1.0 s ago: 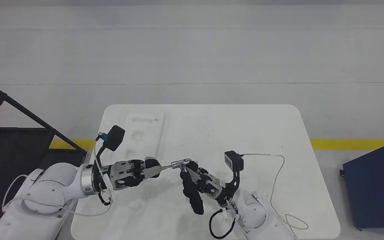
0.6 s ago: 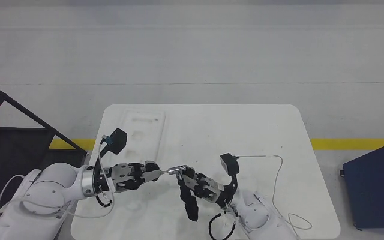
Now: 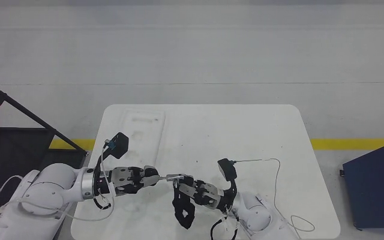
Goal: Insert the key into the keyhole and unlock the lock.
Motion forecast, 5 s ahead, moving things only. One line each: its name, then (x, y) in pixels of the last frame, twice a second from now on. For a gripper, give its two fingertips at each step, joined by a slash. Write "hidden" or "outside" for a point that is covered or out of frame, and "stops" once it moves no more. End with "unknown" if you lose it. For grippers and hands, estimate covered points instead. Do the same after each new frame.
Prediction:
black fabric-covered chain lock: (182, 202) (181, 203) (182, 202) (187, 202) (185, 204) (188, 196) (191, 194) (190, 196) (191, 196) (191, 195) (189, 191)
silver key: (158, 179) (159, 177) (161, 176) (163, 177) (158, 184) (161, 178) (165, 175) (165, 176) (165, 175) (167, 173) (173, 168)
robot's left gripper: (161, 177)/(161, 177) (163, 178)/(163, 178) (157, 167)/(159, 197) (150, 157)/(147, 193) (149, 151)/(146, 184) (149, 151)/(146, 184) (149, 151)/(146, 184) (161, 159)/(161, 191) (166, 175)/(166, 176) (166, 170)/(166, 171) (176, 165)/(177, 165)

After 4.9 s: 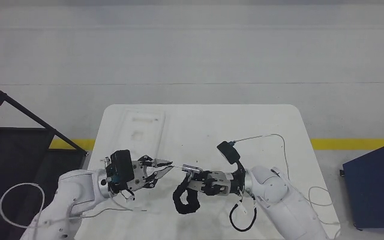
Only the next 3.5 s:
black fabric-covered chain lock: (187, 191) (195, 189) (197, 187) (201, 180) (207, 169) (210, 165) (210, 167) (210, 169)
silver key: (173, 166) (172, 175) (173, 171) (179, 165) (189, 144) (194, 132) (194, 135) (195, 138)
robot's left gripper: (174, 164)/(174, 165) (175, 174)/(175, 175) (163, 157)/(176, 188) (159, 154)/(175, 192) stops
robot's right gripper: (184, 183)/(184, 182) (184, 183)/(184, 182) (183, 182)/(183, 182) (194, 163)/(194, 163) (204, 140)/(204, 140) (198, 130)/(198, 130) (197, 142)/(197, 142) (200, 138)/(206, 139)

